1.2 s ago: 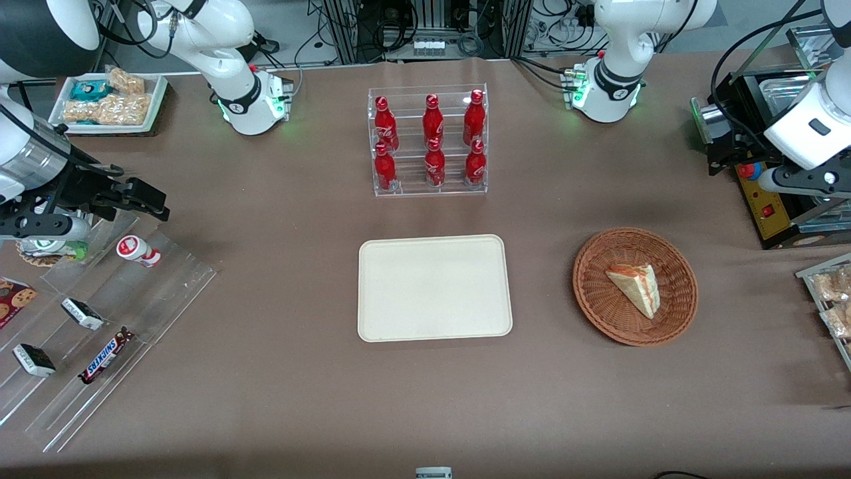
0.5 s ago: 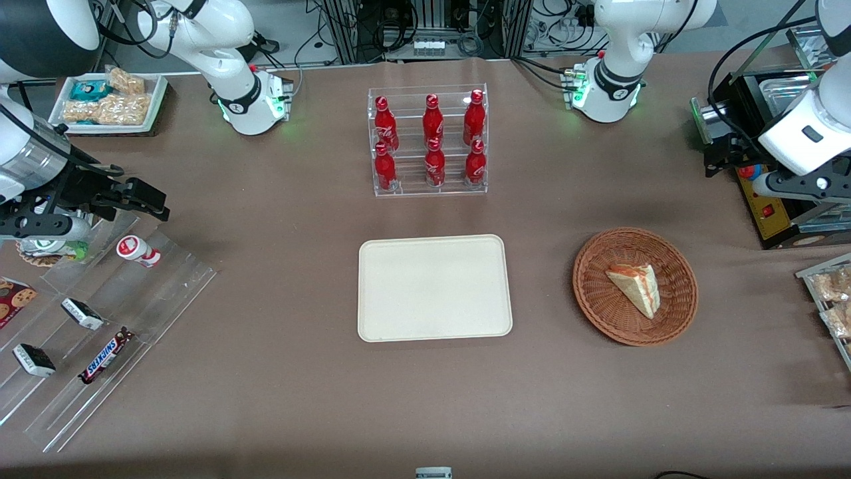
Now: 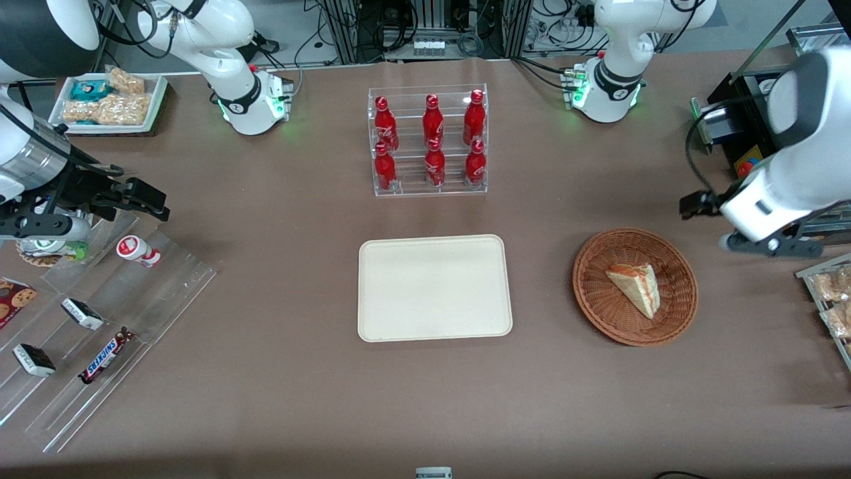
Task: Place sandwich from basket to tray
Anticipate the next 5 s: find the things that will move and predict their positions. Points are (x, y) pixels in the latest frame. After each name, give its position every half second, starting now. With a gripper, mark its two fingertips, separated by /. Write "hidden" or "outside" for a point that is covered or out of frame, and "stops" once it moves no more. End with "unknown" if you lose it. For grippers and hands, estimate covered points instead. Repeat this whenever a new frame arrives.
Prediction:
triangular sandwich: (637, 287) (637, 287) (637, 287) (626, 288) (608, 290) (581, 291) (506, 291) (431, 290) stops
gripper: (686, 214)/(736, 218) (648, 251)/(689, 248) (643, 278)/(671, 255) (634, 291)/(653, 264) (636, 287)/(643, 277) (577, 285)/(581, 281) (474, 282)/(480, 280) (431, 278)/(436, 277) (421, 280)/(442, 277) (441, 258)/(483, 247) (548, 271)/(592, 256)

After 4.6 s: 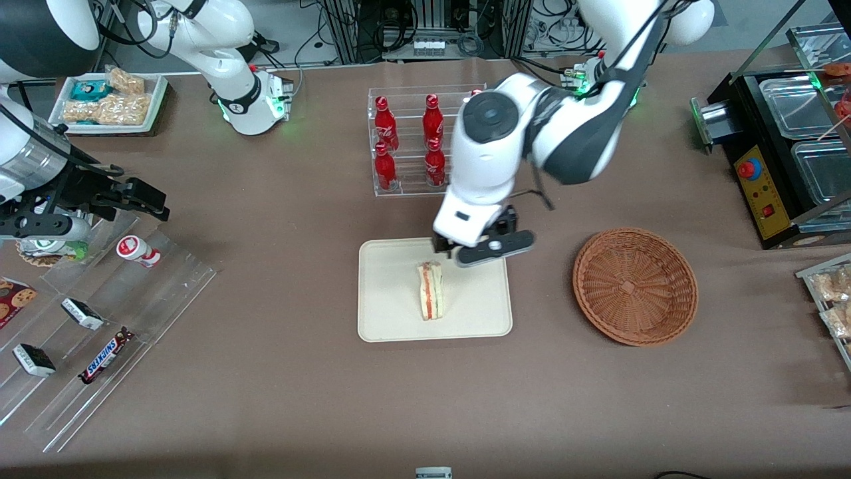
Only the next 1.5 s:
gripper: (450, 256)/(493, 244) (564, 271)/(608, 256) (650, 241)/(698, 229) (695, 208)/(749, 207)

